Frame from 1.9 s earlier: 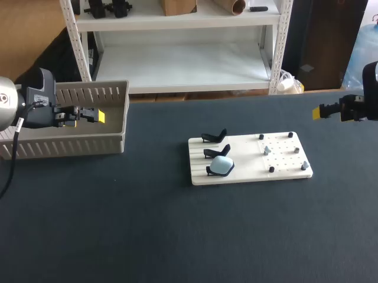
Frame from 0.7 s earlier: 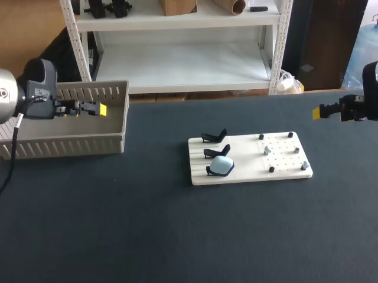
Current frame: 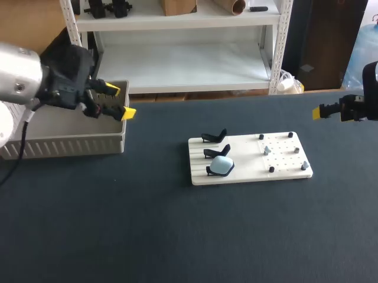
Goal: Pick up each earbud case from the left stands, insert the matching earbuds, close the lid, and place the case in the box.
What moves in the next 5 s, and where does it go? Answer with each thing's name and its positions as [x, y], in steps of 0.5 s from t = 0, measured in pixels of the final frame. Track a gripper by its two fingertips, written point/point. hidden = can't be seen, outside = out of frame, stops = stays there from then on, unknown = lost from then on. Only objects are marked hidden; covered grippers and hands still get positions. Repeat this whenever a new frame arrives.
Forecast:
robot's left gripper: [118, 93]/[133, 113] [150, 104]/[157, 128] [174, 123]/[179, 150] [192, 142]/[197, 170] [199, 150]/[203, 174] [204, 154]/[207, 174] [210, 156]/[213, 172] [214, 159]/[217, 174] [216, 160]/[218, 172] stops

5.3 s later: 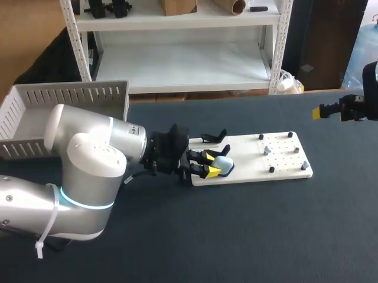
light blue earbud case: [222, 165] [220, 155] [219, 148] [219, 147] [225, 146] [233, 145] [235, 148] [236, 152] stops
robot's left gripper: [217, 164]/[219, 171] [214, 150]/[215, 157] [215, 145]/[216, 152] [214, 145]/[216, 153] [220, 146]/[221, 154] [231, 143]/[232, 150] [232, 147]/[233, 154] [234, 151]/[234, 159] stops
robot's right gripper: [316, 116]/[342, 118] [316, 116]/[342, 118] [316, 116]/[342, 118] [316, 116]/[342, 118] [316, 116]/[341, 114] [314, 158]/[336, 144] [303, 170]/[324, 153] [278, 178]/[300, 162] [258, 178]/[282, 162] [243, 169]/[268, 154] [239, 162]/[265, 149]

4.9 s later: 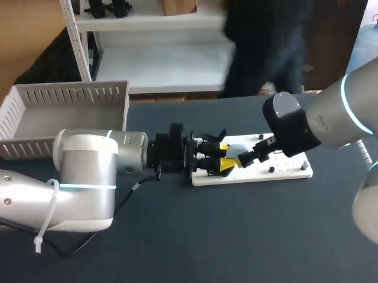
robot's right gripper: [240, 163]/[266, 150] [239, 161]/[266, 149] [239, 159]/[266, 147] [240, 155]/[267, 143] [240, 141]/[268, 129] [290, 133]/[319, 116] [309, 159]/[339, 138] [303, 171]/[327, 153] [301, 173]/[318, 160] [301, 172]/[315, 163] [301, 172]/[316, 163]

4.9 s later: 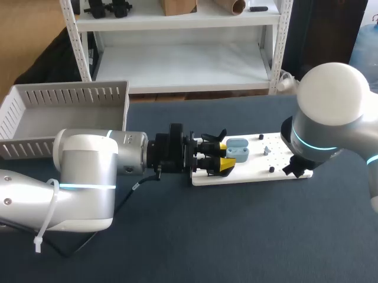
light blue earbud: hidden hidden hidden hidden hidden hidden hidden hidden [297, 166] [280, 164] [271, 161]
robot's right gripper: [302, 172]/[316, 163] [302, 171]/[315, 163] [303, 171]/[314, 164] [306, 170]/[311, 166] [306, 167]/[311, 164] [309, 162]/[315, 158] [309, 171]/[314, 166] [308, 170]/[313, 165] [293, 169]/[300, 166] [278, 168]/[286, 167] [267, 163]/[275, 163]

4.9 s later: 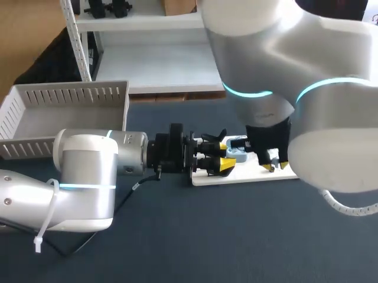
light blue earbud: [275, 162] [253, 155] [239, 151] [237, 150] [235, 148] [236, 148] [238, 148] [239, 149] stops
robot's right gripper: [273, 167]/[281, 166] [248, 152]/[256, 153] [240, 151]/[248, 152] [236, 149]/[244, 150] [235, 145]/[242, 147] [237, 147]/[244, 148] [238, 148]/[245, 149] [239, 147]/[246, 149] [240, 148]/[247, 150] [240, 150]/[247, 152] [234, 150]/[249, 153]

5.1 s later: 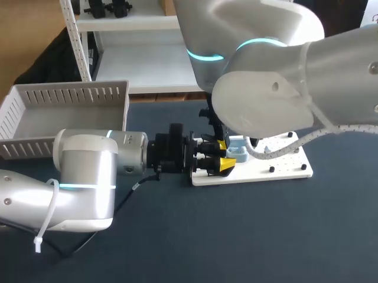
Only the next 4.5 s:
robot's right gripper: [231, 148]/[251, 151] [257, 135]/[273, 137] [268, 131]/[286, 134] [264, 136]/[284, 140] [263, 144]/[279, 149] [265, 148]/[278, 153] [266, 147]/[277, 152] [266, 149]/[276, 153] [267, 150]/[273, 152] [267, 147]/[273, 149]

